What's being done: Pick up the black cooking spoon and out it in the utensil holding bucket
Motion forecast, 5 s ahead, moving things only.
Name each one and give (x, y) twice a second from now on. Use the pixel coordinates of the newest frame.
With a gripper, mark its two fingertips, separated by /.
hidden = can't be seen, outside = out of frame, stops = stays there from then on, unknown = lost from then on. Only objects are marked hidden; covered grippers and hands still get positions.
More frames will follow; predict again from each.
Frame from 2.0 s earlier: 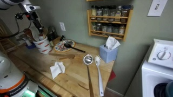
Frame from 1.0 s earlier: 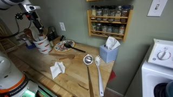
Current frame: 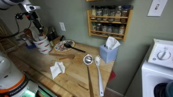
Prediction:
black cooking spoon: (73, 48) (73, 48) (73, 48) (73, 48) (73, 48) (73, 48) (73, 48) (73, 48) (73, 48) (71, 46) (64, 40)
gripper: (43, 32)/(41, 32) (43, 32)/(41, 32) (43, 32)/(41, 32) (43, 32)/(41, 32) (54, 33)/(53, 31) (67, 40)/(67, 36) (71, 46)/(73, 41) (72, 50)/(74, 45) (73, 51)/(74, 48) (72, 49)/(73, 48) (63, 42)/(64, 41)

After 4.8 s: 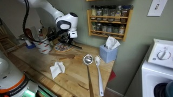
black cooking spoon: (69, 44) (57, 34) (45, 25) (43, 25) (40, 22) (37, 21) (36, 23) (34, 24) (34, 26) (36, 27) (39, 28)
gripper: (69, 46)/(70, 45) (53, 34)/(54, 33) (47, 29)/(48, 28) (45, 30)/(46, 28) (42, 27)/(44, 26) (38, 27)/(40, 26) (34, 25)/(36, 24) (33, 25)/(35, 24) (32, 25)/(34, 25) (34, 27)/(36, 26) (37, 30)/(39, 29)

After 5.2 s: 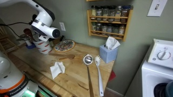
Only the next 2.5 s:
black cooking spoon: (40, 29) (42, 34) (43, 36) stops
gripper: (38, 30)/(40, 30) (36, 31)/(42, 30) (34, 30)/(43, 28) (41, 33)/(48, 29) (50, 35)/(56, 31) (55, 37)/(60, 32)

